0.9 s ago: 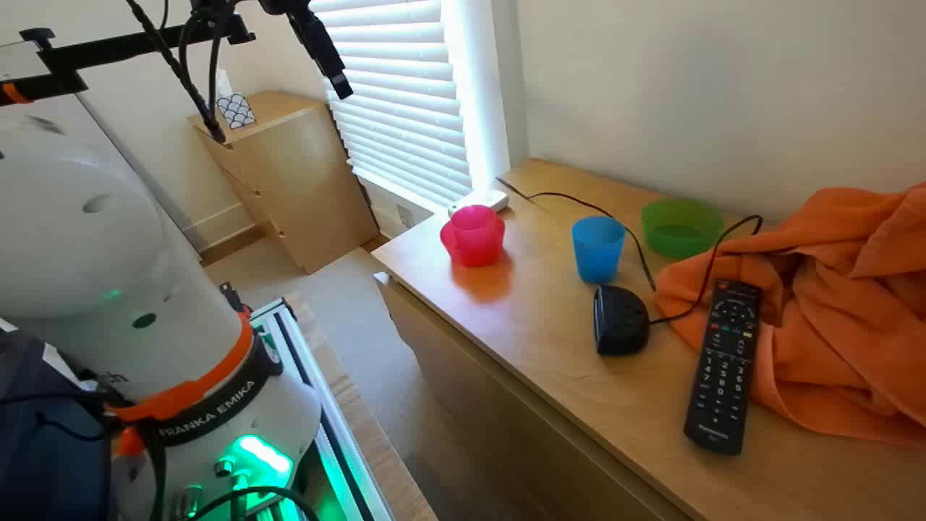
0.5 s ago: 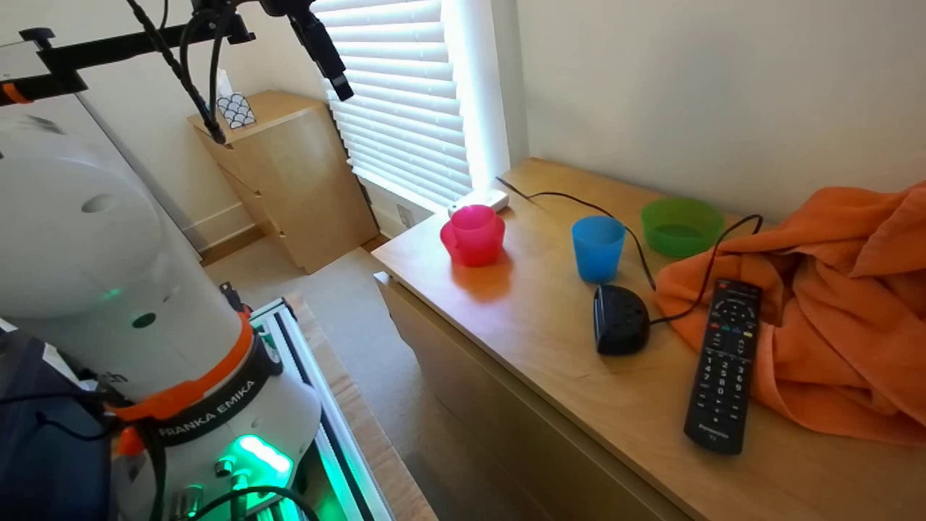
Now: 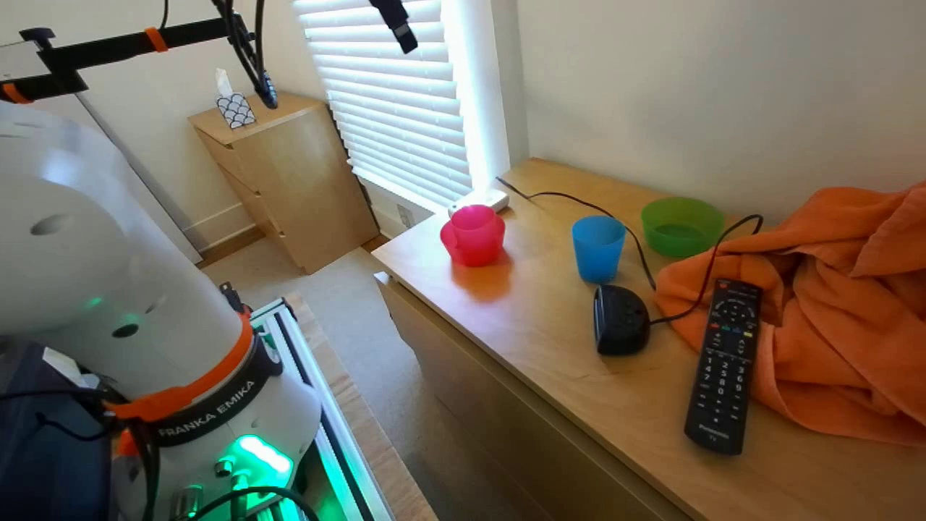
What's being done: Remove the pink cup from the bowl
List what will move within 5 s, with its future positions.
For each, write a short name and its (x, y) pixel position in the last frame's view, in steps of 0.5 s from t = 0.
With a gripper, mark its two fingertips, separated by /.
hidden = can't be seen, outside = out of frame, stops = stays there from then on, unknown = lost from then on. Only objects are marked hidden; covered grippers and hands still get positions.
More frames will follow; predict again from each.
pink cup: (475, 233) (475, 233) (474, 233) (474, 233) (473, 233) (473, 232) (473, 233) (474, 228) (475, 223) (476, 217) (498, 203)
gripper: (416, 51)/(399, 25) (471, 130)/(459, 94) (488, 186)/(476, 147) (500, 245)/(489, 209) (497, 242)/(484, 210) (499, 232)/(485, 202) (480, 234)/(464, 204) (489, 239)/(474, 214) (482, 246)/(476, 235) (484, 228)/(483, 227) (508, 176)/(507, 175)

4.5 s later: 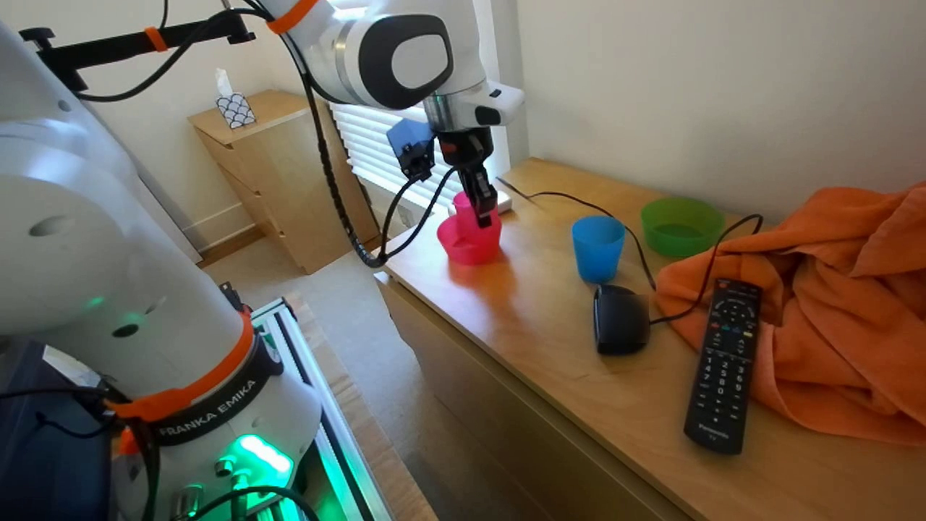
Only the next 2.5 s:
pink cup: (476, 217) (500, 202) (524, 187) (545, 179) (555, 200) (563, 217)
gripper: (485, 226)/(484, 225) (512, 174)/(511, 172) (555, 188)/(554, 186) (545, 198)/(545, 196) (556, 226)/(555, 222) (565, 217)/(564, 191)

